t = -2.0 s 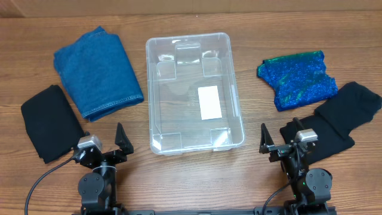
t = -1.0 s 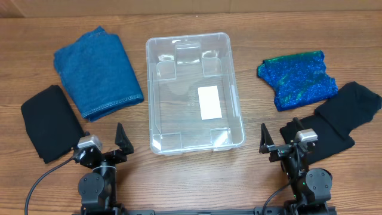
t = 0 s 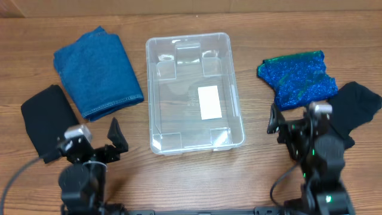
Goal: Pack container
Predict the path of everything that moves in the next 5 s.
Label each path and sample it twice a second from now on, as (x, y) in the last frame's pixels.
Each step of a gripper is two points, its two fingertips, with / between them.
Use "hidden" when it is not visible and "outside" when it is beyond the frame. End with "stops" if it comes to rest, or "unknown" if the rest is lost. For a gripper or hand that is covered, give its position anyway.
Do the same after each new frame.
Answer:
blue-green sequin garment: (298, 79) (298, 79) (294, 78) (263, 76) (195, 78) (194, 86) (198, 86) stops
folded black cloth: (316, 139) (316, 139) (316, 139) (316, 139) (316, 139) (316, 139) (316, 139) (313, 134) (298, 109) (264, 93) (199, 107)
robot's left gripper: (83, 129)/(115, 120) (82, 122)/(116, 112) stops
robot's right gripper: (274, 105)/(307, 105) (299, 75)/(322, 89) (294, 86)/(308, 105) (294, 77)/(294, 77) (191, 80)/(192, 80) (216, 67)/(245, 56) (346, 74)/(377, 101) (325, 131)/(339, 158) (313, 136)/(313, 137) (273, 76)/(274, 76) (201, 124)/(201, 122)

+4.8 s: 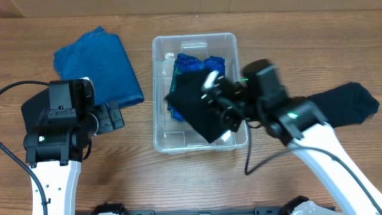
folded black cloth: (200, 106) (197, 110) (195, 114) (193, 116) (193, 116) (193, 116) (193, 116) (193, 116) (193, 116) hidden hidden
folded black cloth: (343, 106) (343, 106) (343, 106) (343, 106) (333, 101) (264, 75) (235, 81) (220, 96) (205, 111) (200, 116) (199, 118)
robot's left gripper: (83, 122)/(117, 112) (83, 123)/(117, 112) (83, 124)/(117, 114) (83, 124)/(117, 114) (84, 124)/(117, 114) (84, 124)/(118, 114) (84, 124)/(118, 114) (84, 124)/(118, 114) (83, 124)/(117, 114) (83, 126)/(117, 116) (15, 153)/(24, 121)
robot's right gripper: (208, 108)/(209, 106) (197, 115)/(205, 92) (304, 55)/(339, 68) (341, 98)/(355, 122) (336, 106)/(336, 107) (272, 59)/(273, 59) (207, 124)/(207, 123) (213, 100)/(225, 71) (190, 108)/(193, 103) (190, 87)/(213, 62) (241, 89)/(272, 75)

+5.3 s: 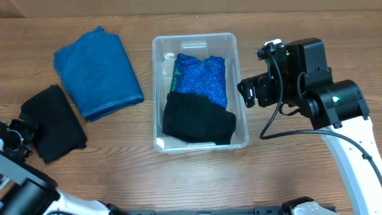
clear plastic bin: (199, 93) (199, 93) (199, 93) (199, 93) (182, 93) (171, 93) (171, 93) (175, 93) (185, 92) (190, 92) (190, 92)
blue-green sequin garment: (198, 86) (198, 86) (198, 86) hidden (176, 85) (176, 85) (176, 85) (179, 85) (186, 84) (190, 84) (190, 84)
folded black cloth: (199, 118) (199, 118) (199, 118) (199, 118) (183, 120) (173, 121) (173, 121) (177, 120) (187, 119) (192, 119) (192, 119)
rectangular folded black garment: (53, 123) (61, 118) (150, 78) (205, 74) (191, 79) (181, 79) (180, 79) (183, 79) (190, 77) (194, 76) (194, 76)
robot's left gripper: (31, 146)/(41, 120) (52, 120)/(52, 118) (143, 74)/(144, 74) (202, 66)/(203, 65) (166, 90)/(186, 73) (178, 72)/(178, 72) (173, 95)/(176, 94) (117, 101)/(123, 99) (137, 89)/(141, 88) (70, 83)/(90, 68) (75, 91)/(86, 74)
robot's right gripper: (241, 89)/(272, 76) (241, 91)/(273, 79) (261, 81)/(295, 77) (290, 75)/(325, 81) (290, 76)/(324, 82) stops

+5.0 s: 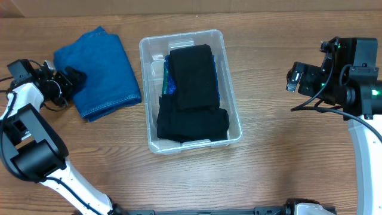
folded blue jeans: (98, 73) (78, 59) (161, 73) (205, 73) (193, 92) (192, 95) stops
robot's left gripper: (73, 92)/(85, 74) (76, 62)/(77, 61) (179, 70)/(181, 70) (215, 65)/(217, 65) (155, 89)/(165, 87) (170, 64)/(170, 64) (169, 68)/(169, 68) (195, 85)/(195, 85) (97, 56)/(132, 49) (77, 125)/(116, 117) (81, 163)/(117, 154)
robot's right gripper: (290, 78)/(324, 84) (289, 81)/(324, 87) (320, 81)/(353, 97) (318, 82)/(351, 97) (318, 82)/(350, 97) (318, 82)/(350, 97) (318, 82)/(350, 97) (317, 82)/(350, 97) (265, 60)/(297, 57) (283, 112)/(320, 109) (279, 137)/(314, 134)

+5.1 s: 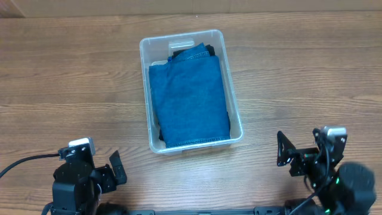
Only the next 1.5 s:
robot's left gripper: (81, 163)/(117, 154) (82, 163)/(117, 154) (82, 163)/(117, 154) (104, 126)/(136, 128)
robot's right gripper: (279, 135)/(314, 131) (262, 126)/(293, 118) stops

